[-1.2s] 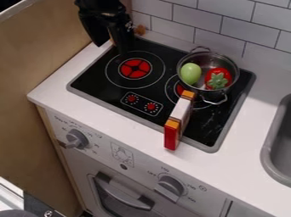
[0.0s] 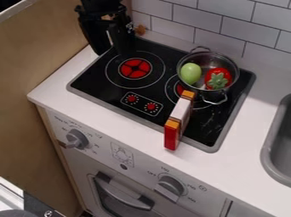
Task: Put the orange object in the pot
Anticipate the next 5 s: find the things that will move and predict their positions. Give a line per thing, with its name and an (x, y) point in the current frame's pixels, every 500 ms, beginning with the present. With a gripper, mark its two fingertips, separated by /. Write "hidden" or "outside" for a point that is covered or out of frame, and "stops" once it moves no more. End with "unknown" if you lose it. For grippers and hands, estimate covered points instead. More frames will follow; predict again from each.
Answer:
orange toy chicken drumstick: (123, 34) (123, 34) (123, 34) (123, 34) (123, 34) (123, 34) (124, 32) (124, 32) (124, 32) (119, 36) (117, 38)
black robot gripper: (101, 55)/(125, 58) (114, 46)/(141, 51) (110, 38)/(138, 47) (108, 32)/(130, 41) (111, 33)/(127, 44) (115, 37)/(130, 47) (117, 38)/(132, 49) (116, 38)/(132, 49) (115, 38)/(130, 48) (106, 43)/(120, 51) (99, 47)/(113, 53)

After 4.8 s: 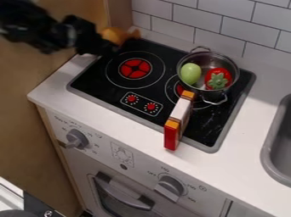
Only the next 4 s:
orange toy chicken drumstick: (116, 38) (117, 38) (112, 33) (124, 25) (146, 29) (169, 32) (191, 36) (196, 47) (201, 58)
black robot gripper: (101, 45)/(114, 53) (97, 50)/(112, 53) (89, 49)/(107, 51) (98, 42)/(118, 41) (122, 46)/(145, 44) (146, 49)/(172, 47) (170, 53)/(199, 50) (149, 44)/(179, 42) (127, 36)/(159, 34)

